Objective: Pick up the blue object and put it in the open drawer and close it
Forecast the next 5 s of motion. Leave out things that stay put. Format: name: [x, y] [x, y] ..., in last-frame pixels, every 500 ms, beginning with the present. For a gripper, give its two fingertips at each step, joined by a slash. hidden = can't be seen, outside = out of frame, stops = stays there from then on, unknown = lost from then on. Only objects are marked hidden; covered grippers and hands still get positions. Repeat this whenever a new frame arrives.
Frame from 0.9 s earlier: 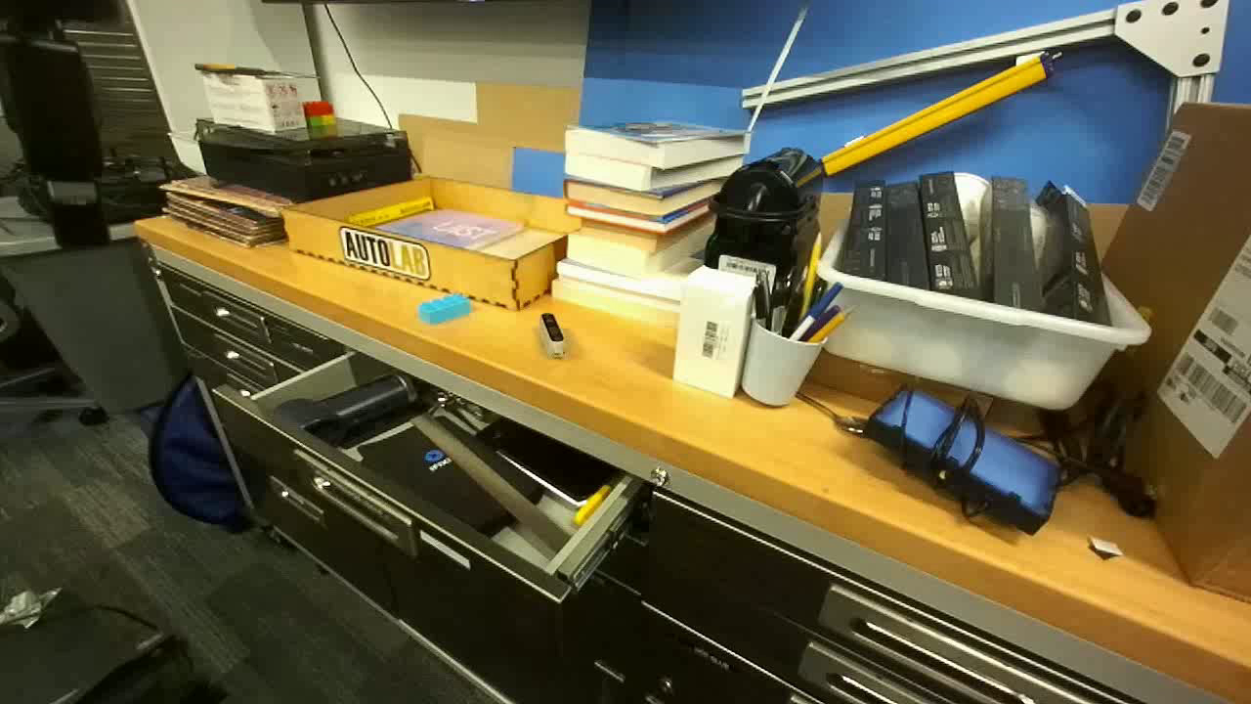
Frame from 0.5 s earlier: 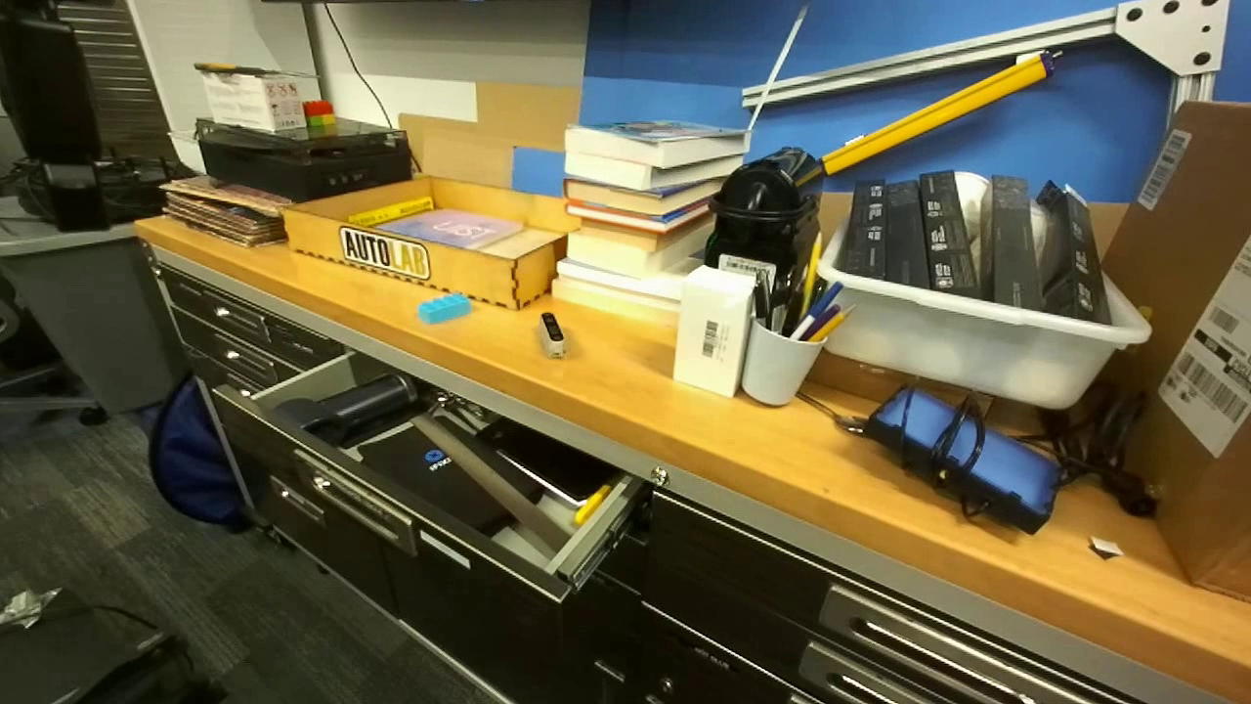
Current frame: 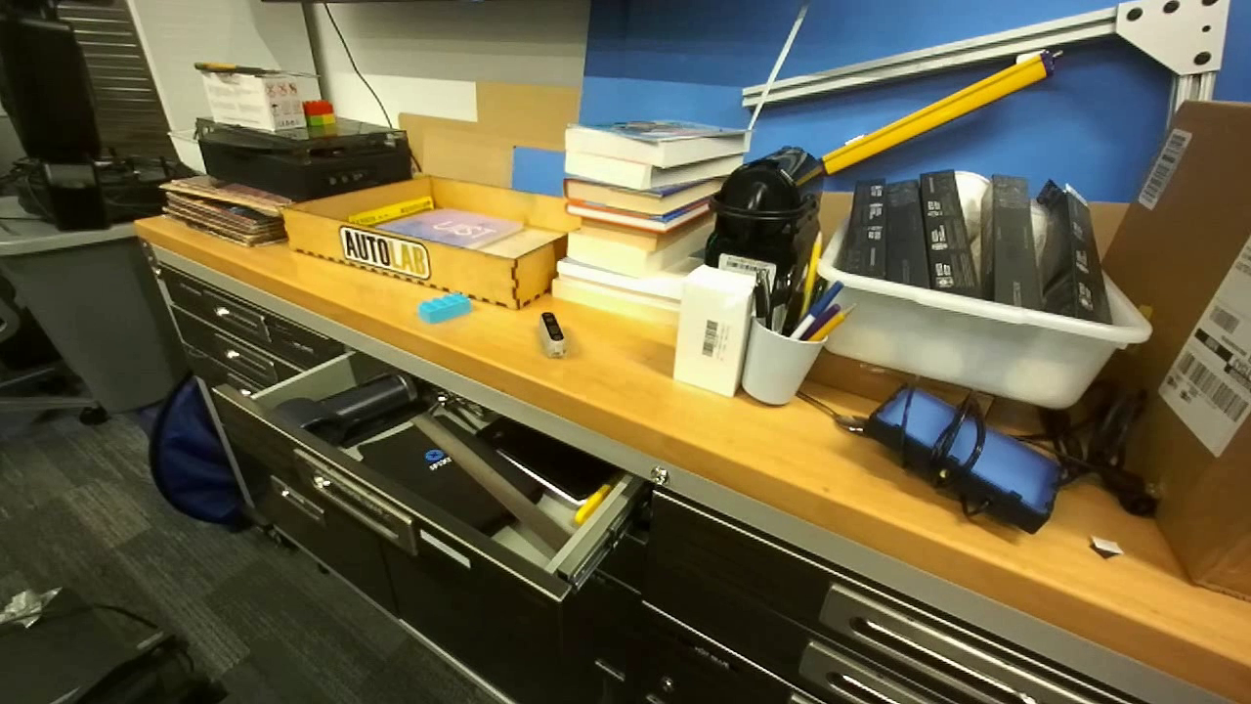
blue toy brick: [444, 309] [444, 309] [444, 309] [444, 309] [444, 309] [444, 309] [444, 309] [426, 324] [395, 350] [394, 390] [420, 462]
gripper: [93, 227]/[81, 195] [93, 229]/[81, 197] [248, 228]/[212, 206] [360, 258]/[331, 241] [408, 280]/[389, 261] [430, 303]/[412, 283] [443, 325]/[427, 307] [449, 316]/[442, 309] [411, 338]/[406, 328] [382, 405]/[385, 391] [396, 438]/[408, 410]

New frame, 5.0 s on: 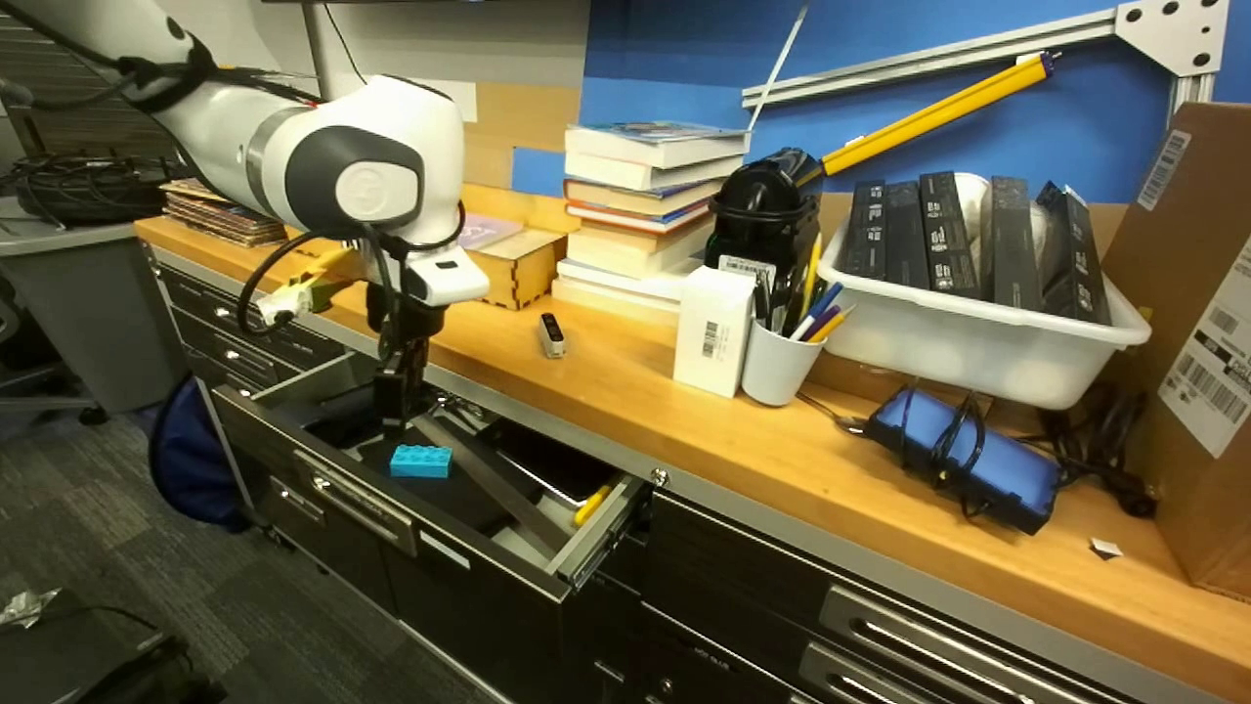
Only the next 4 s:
blue toy brick: [420, 462] [420, 462] [420, 462] [440, 448] [459, 434] hidden hidden hidden hidden
black drawer with metal handle: [422, 473] [422, 473] [422, 473] [440, 468] [457, 463] [481, 458] [494, 453] stops
gripper: [396, 438]/[408, 410] [313, 472]/[329, 424] [267, 554]/[285, 503] [258, 614]/[285, 560] [319, 584]/[359, 533] [392, 528]/[429, 487] [407, 518]/[443, 483] [418, 509]/[459, 476] [399, 448]/[438, 412]

